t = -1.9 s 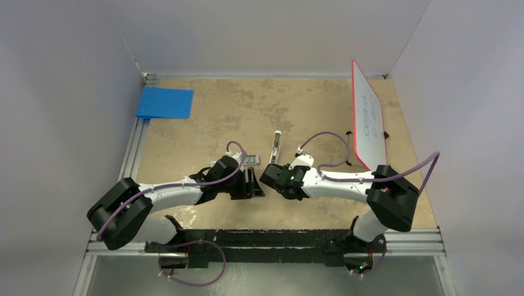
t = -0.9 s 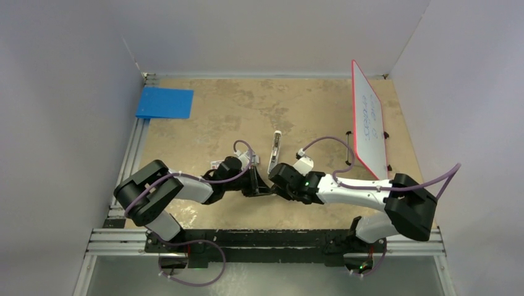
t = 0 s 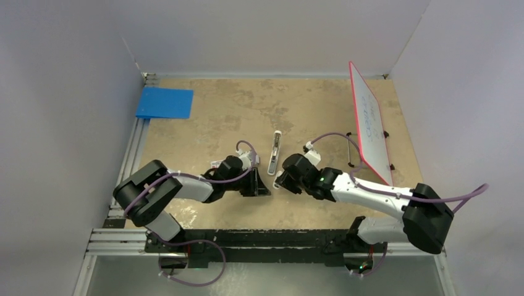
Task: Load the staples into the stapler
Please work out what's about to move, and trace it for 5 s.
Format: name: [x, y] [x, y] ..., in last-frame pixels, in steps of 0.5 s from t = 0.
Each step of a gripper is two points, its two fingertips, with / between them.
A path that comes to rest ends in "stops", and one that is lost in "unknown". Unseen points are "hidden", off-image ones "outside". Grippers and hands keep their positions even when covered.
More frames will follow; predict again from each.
robot's right gripper: [277, 181]/[281, 183] [274, 181]/[278, 183] [271, 181]/[275, 183] [274, 179]/[279, 182] [276, 173]/[285, 178] [264, 186]/[275, 189] [269, 184]/[273, 186] [276, 180]/[280, 182] [280, 174]/[284, 177] [283, 172]/[286, 175] [272, 169]/[284, 176]

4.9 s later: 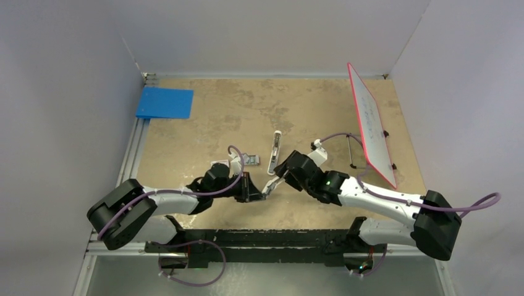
small white stapler: [273, 186] [270, 182] [271, 181] [277, 180] [293, 170] stops
robot's left gripper: [264, 197]/[265, 197] [264, 191]/[265, 191] [265, 190]/[266, 190] [259, 193]/[268, 192] [251, 184]/[263, 182] [243, 184]/[256, 182] [241, 181]/[255, 179] [228, 152]/[242, 150] [192, 141]/[210, 137] [185, 144]/[204, 140] [181, 145]/[199, 139]
robot's right gripper: [276, 169]/[287, 176] [270, 173]/[284, 181] [269, 175]/[275, 180] [277, 176]/[282, 179] [291, 169]/[297, 172] [289, 166]/[299, 169] [285, 153]/[299, 157] [259, 139]/[267, 140] [244, 155]/[251, 156] [242, 155]/[247, 156] [246, 157]/[250, 158]

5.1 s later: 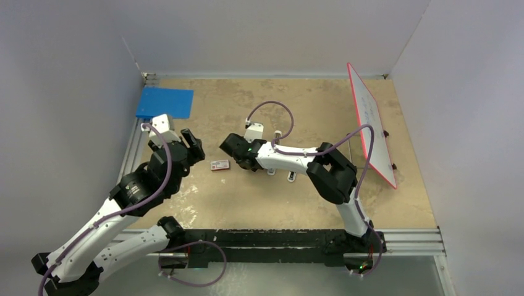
robot's left gripper: [181, 145]/[200, 140] [182, 145]/[200, 140] [182, 145]/[200, 140] [183, 145]/[201, 140] [184, 146]/[202, 141] [186, 147]/[204, 142] [186, 147]/[204, 143] [189, 146]/[207, 142] stops
robot's right gripper: [245, 157]/[250, 158] [245, 160]/[250, 160] [245, 159]/[248, 159] [245, 158]/[249, 159] [246, 158]/[249, 159] [248, 156]/[250, 156] [250, 187]/[252, 187] [250, 190]/[259, 190] [252, 187]/[256, 187] [253, 186]/[255, 186] [269, 160]/[271, 161]

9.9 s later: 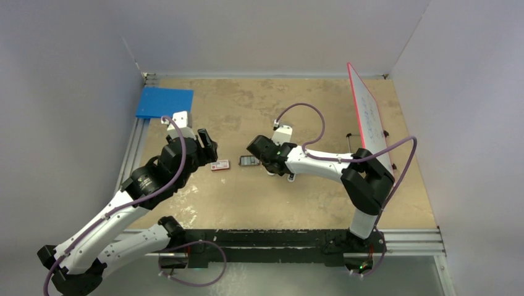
robot's right gripper: [272, 159]/[274, 159] [272, 159]/[274, 159] [272, 160]/[274, 160] [272, 160]/[274, 161] [273, 161]/[275, 161] [271, 161]/[277, 162] [265, 153]/[268, 153] [245, 158]/[249, 157] [248, 160]/[255, 160] stops

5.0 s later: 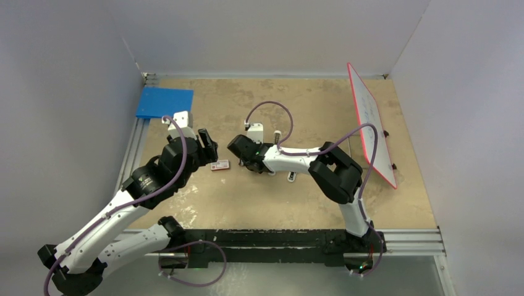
robot's right gripper: [251, 157]/[256, 157] [252, 157]/[254, 157] [252, 154]/[254, 154] [257, 187]/[259, 187] [255, 194]/[263, 193] [257, 193]/[260, 192] [257, 193]/[261, 192] [259, 194]/[262, 194] [260, 194]/[265, 194] [261, 194]/[264, 194] [263, 195]/[272, 194]

